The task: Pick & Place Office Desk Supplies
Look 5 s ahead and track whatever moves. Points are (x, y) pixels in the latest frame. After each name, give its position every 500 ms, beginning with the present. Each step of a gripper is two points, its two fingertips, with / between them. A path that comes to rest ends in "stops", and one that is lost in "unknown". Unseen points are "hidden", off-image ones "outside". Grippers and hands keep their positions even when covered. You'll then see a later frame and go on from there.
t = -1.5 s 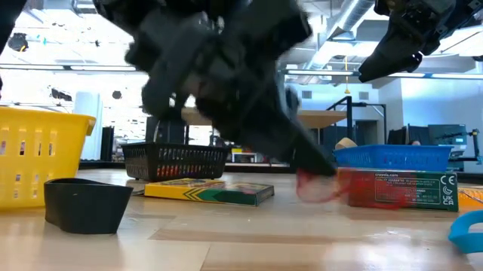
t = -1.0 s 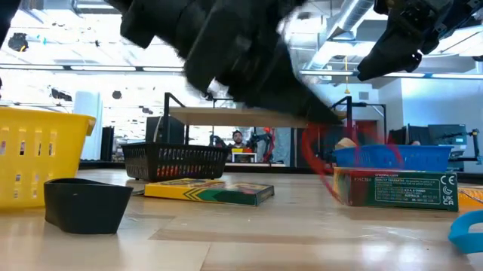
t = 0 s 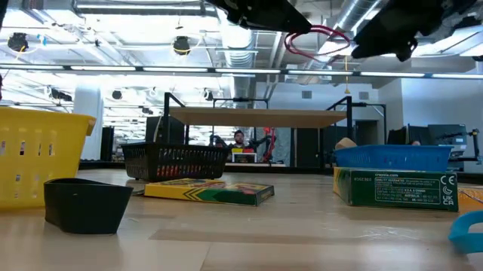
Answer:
red cord loop: (318, 43) (312, 51) (306, 59) (305, 61) (307, 57) (308, 53) (308, 56) (311, 66) (334, 89) (328, 103) (333, 111)
robot's left gripper: (310, 29)/(310, 28) (304, 37)/(304, 37) (303, 39)/(303, 39) (300, 43)/(300, 43) (303, 36)/(303, 36) (303, 36)/(303, 36) (300, 41)/(300, 41) (296, 45)/(296, 45) (297, 44)/(300, 43) (294, 50)/(298, 49) (294, 50)/(298, 48)
robot's right gripper: (355, 43)/(353, 56) (328, 51)/(326, 64) (333, 37)/(328, 53) (335, 28)/(328, 47) (324, 43)/(319, 60) (324, 47)/(321, 58) (327, 52)/(327, 52) (327, 52)/(327, 52) (327, 54)/(327, 54) (324, 62)/(324, 62) (323, 73)/(323, 73)

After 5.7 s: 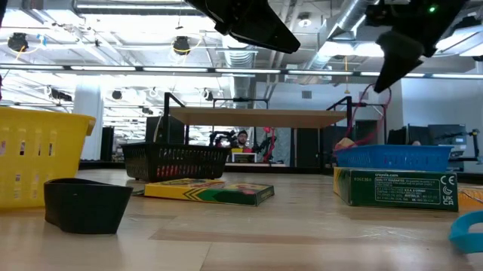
red cord loop: (365, 117) (386, 111) (379, 117) hidden hidden hidden hidden hidden hidden hidden hidden
robot's left gripper: (294, 50)/(298, 48) (294, 50)/(298, 48) (294, 50)/(298, 48) (294, 50)/(299, 47) (348, 32)/outside (417, 64)/(470, 2) (416, 188)/outside (412, 194)/outside (412, 194)/outside (413, 201)/outside (462, 243)/outside
robot's right gripper: (375, 91)/(375, 91) (381, 76)/(381, 76) (386, 90)/(386, 90) (389, 93)/(393, 93) (390, 90)/(395, 90) (388, 83)/(393, 85) stops

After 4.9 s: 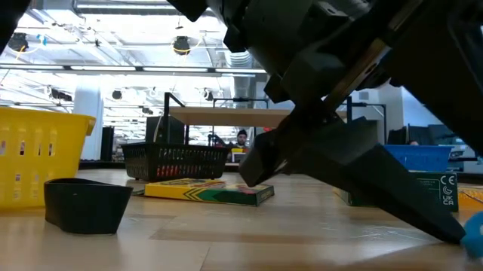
robot's left gripper: (466, 244)/outside (443, 239)/outside (438, 240)/outside (438, 240)/outside (439, 241)/outside (438, 242)/outside (294, 208)/(305, 210) (187, 145)/(173, 138) (150, 149)/(120, 150) (115, 185)/(75, 192) (104, 219)/(58, 231)

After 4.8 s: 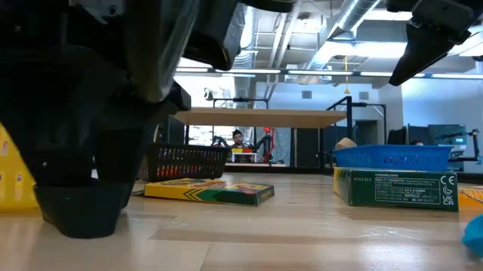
wide black band: (82, 209) (83, 209) (84, 209) (86, 208) (95, 204) (103, 200) (106, 198) (210, 85) (270, 54) (251, 22) (242, 8)
robot's left gripper: (110, 209)/(65, 221) (106, 218)/(61, 230) (108, 218)/(67, 229) (113, 217)/(79, 225) (122, 215)/(95, 222) (118, 215)/(99, 218) (107, 217)/(106, 217) (219, 89)/(219, 89) (277, 45)/(277, 45) (263, 13)/(263, 13) (242, 16)/(242, 15)
robot's right gripper: (390, 84)/(393, 84) (390, 83)/(393, 84) (390, 82)/(393, 84) (389, 82)/(392, 84) (387, 79)/(391, 82) (388, 79)/(391, 82) (388, 79)/(391, 82) (381, 75)/(385, 77) (340, 57)/(346, 59) (324, 43)/(327, 50) outside

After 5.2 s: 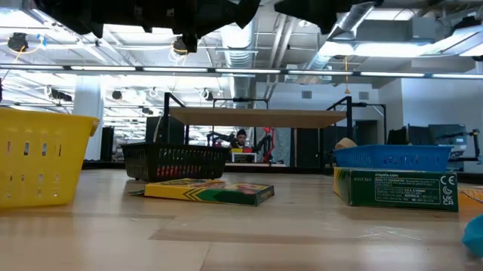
wide black band: (246, 9) (244, 4) (243, 2) (245, 1) (248, 1) (251, 1) (251, 1) (252, 2) (273, 33) (310, 78) (358, 97)
robot's left gripper: (245, 13)/(245, 12) (246, 6)/(246, 6) outside outside outside outside outside (253, 1)/outside outside outside outside
robot's right gripper: outside/(278, 7) outside outside outside outside outside outside outside (264, 10)/(264, 10) (303, 74)/(303, 74) (353, 89)/(353, 89)

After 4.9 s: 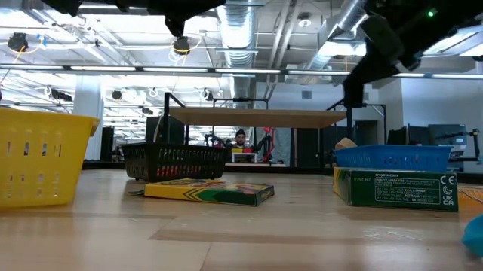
wide black band: (353, 93) (379, 116) (378, 134) (377, 145) hidden hidden hidden hidden hidden hidden hidden
yellow plastic basket: (44, 157) (44, 157) (44, 157) (44, 157) (44, 157) (44, 157) (44, 157) (47, 158) (52, 158) (52, 159) (57, 158)
wide black band: hidden hidden hidden hidden hidden hidden hidden hidden hidden (2, 208) (11, 201)
robot's left gripper: outside outside outside outside outside (15, 48)/outside outside outside outside outside (29, 197)/outside
robot's right gripper: (344, 85)/(344, 85) (369, 108)/(369, 108) (369, 124)/(373, 124) (365, 128)/(377, 129) (328, 78)/(335, 85) (349, 1)/(338, 35) outside/(420, 16) outside/(418, 18) outside/(417, 15) outside/(417, 15) outside/(419, 13)

